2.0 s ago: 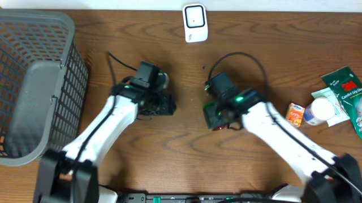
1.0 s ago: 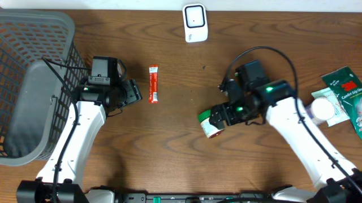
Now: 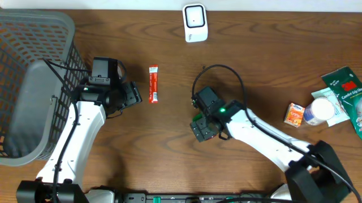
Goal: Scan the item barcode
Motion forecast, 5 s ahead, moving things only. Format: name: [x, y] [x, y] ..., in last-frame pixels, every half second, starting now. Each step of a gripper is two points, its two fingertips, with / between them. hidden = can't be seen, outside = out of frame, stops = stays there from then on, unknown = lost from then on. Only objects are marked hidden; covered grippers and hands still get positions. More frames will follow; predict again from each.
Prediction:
jar with green lid: [206, 125] [208, 124] [208, 124] [209, 125] [209, 123] [214, 104] [208, 72] [200, 34] [195, 2] [195, 1] [193, 7]
robot's left gripper: [120, 102]/[138, 95] [120, 102]/[138, 95] [120, 102]/[138, 95] [120, 102]/[138, 95] [120, 102]/[138, 95] [110, 89]/[129, 82] [86, 90]/[108, 79] stops
robot's right gripper: [198, 132]/[219, 120] [199, 132]/[218, 122] [201, 133]/[220, 123] [203, 132]/[218, 124] [203, 130]/[215, 123] [208, 111]/[222, 108] [201, 77]/[217, 74] [193, 34]/[206, 37] outside/[202, 6] outside/[202, 5] [192, 1]/[199, 11]

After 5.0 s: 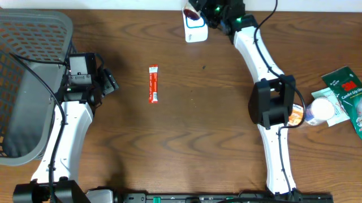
jar with green lid: [193, 7] [191, 14] [191, 14] [194, 15] [208, 24] [241, 48] [265, 65] [288, 74] [296, 83] [299, 88] [303, 92]
robot's right gripper: [192, 1]/[199, 11] [188, 8]/[196, 18] [189, 9]/[196, 18] [191, 10]/[199, 20] [204, 18]/[217, 23] [238, 50]/[254, 50] [257, 66]/[272, 65] [285, 74]/[299, 77] [289, 83]/[302, 87] [284, 84]/[309, 91] [292, 77]/[319, 85]

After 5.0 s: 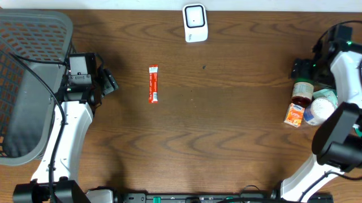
red stick sachet: [153, 84] [153, 84] [153, 84] [153, 84] [153, 84] [153, 84] [156, 84] [163, 93] stops
robot's left gripper: [85, 91]/[107, 79] [85, 90]/[107, 79] [85, 91]/[107, 79] [85, 87]/[107, 75] [110, 82]/[117, 78] [143, 74]/[144, 73] [146, 76]/[147, 76] [179, 92]/[180, 92] [172, 79]/[173, 79] [139, 91]/[141, 90] [129, 97]/[132, 96]
robot's right gripper: [292, 77]/[319, 85] [286, 60]/[309, 71] [230, 60]/[249, 65] [181, 65]/[203, 66] [176, 70]/[195, 70] [205, 70]/[224, 72] [210, 69]/[229, 72] [211, 72]/[231, 74] [208, 74]/[227, 74] [174, 95]/[191, 88] [169, 104]/[183, 94]

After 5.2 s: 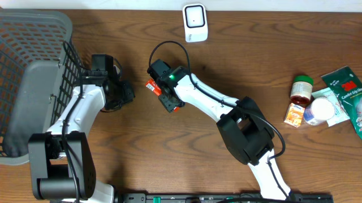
red stick sachet: [162, 95] [162, 95] [163, 94] [164, 94] [166, 82] [164, 74] [157, 71] [151, 67] [148, 62] [149, 62] [148, 67]
robot's left gripper: [127, 99]/[131, 98] [126, 100]/[131, 98] [126, 101]/[132, 98] [126, 101]/[132, 98] [134, 97]/[144, 93] [140, 77]/[149, 75] [146, 75]/[155, 74] [150, 67]/[156, 66] [150, 65]/[156, 64] [153, 63]/[154, 63] [153, 67]/[153, 67]
robot's right gripper: [170, 105]/[182, 97] [169, 105]/[181, 97] [163, 102]/[177, 94] [171, 101]/[172, 100] [173, 95]/[173, 95] [174, 85]/[174, 85] [161, 84]/[161, 84] [156, 80]/[156, 80] [152, 75]/[152, 75] [152, 75]/[152, 75] [159, 72]/[167, 70]

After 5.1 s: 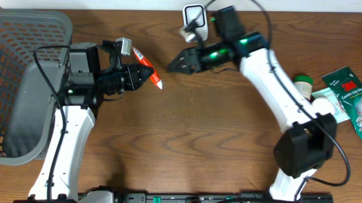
red stick sachet: [148, 68] [136, 68] [153, 61] [170, 55] [169, 53] [167, 52] [169, 46] [169, 44] [167, 44] [166, 43] hidden
robot's left gripper: [151, 70]/[152, 70] [139, 71]/[140, 71] [160, 56]/[161, 56] [175, 57]/[175, 57] [175, 58]/[176, 58] [173, 58]/[177, 57] [174, 58]/[177, 57] [171, 55]/[178, 54] [174, 52]/[174, 52] [169, 54]/[170, 54] [143, 54]/[144, 54]
robot's right gripper: [169, 67]/[178, 66] [213, 57]/[224, 56] [221, 73]/[233, 70] [181, 87]/[187, 78] [178, 79]/[179, 77] [173, 77]/[173, 77] [172, 74]/[172, 74] [172, 69]/[172, 69] [169, 69]/[170, 69] [171, 68]/[183, 64] [242, 80]/[261, 83]

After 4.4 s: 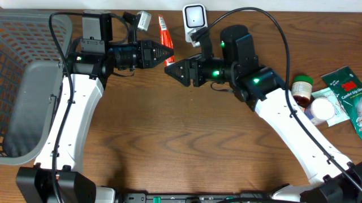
red stick sachet: [166, 43] hidden hidden hidden [167, 16] [178, 19] [185, 24] [186, 23] [182, 21] [182, 23] [183, 19]
robot's left gripper: [172, 52]/[172, 52] [147, 57]/[148, 57] [143, 39]/[144, 39] [151, 25]/[151, 26] [161, 13]/[162, 14] [172, 20]/[172, 21] [178, 21]/[178, 22] [180, 21]/[180, 22] [176, 20]/[176, 21] [176, 24]/[176, 24] [176, 16]/[176, 17]
robot's right gripper: [166, 69]/[177, 65] [232, 71]/[249, 73] [261, 109]/[295, 114] [263, 110]/[298, 116] stops

